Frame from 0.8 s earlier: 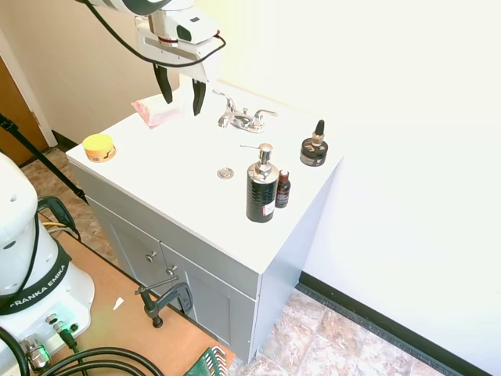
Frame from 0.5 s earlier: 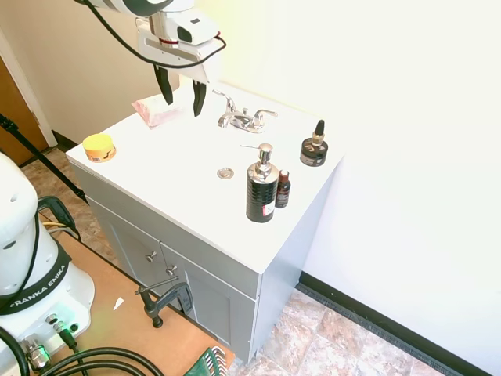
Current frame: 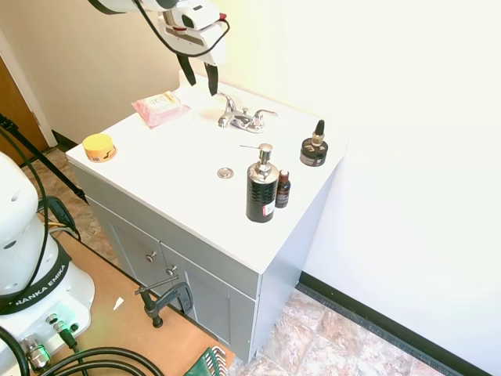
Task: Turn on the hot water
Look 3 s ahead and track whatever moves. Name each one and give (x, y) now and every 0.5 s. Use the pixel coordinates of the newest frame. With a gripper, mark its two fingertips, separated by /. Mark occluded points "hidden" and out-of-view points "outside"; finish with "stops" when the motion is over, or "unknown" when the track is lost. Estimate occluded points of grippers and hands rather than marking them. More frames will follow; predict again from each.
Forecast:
robot gripper: (193, 85)/(213, 95) (203, 84)/(222, 93) (213, 84)/(231, 90) (216, 89)/(234, 95) (216, 98)/(234, 104) (217, 105)/(236, 110) (215, 106)/(234, 113)

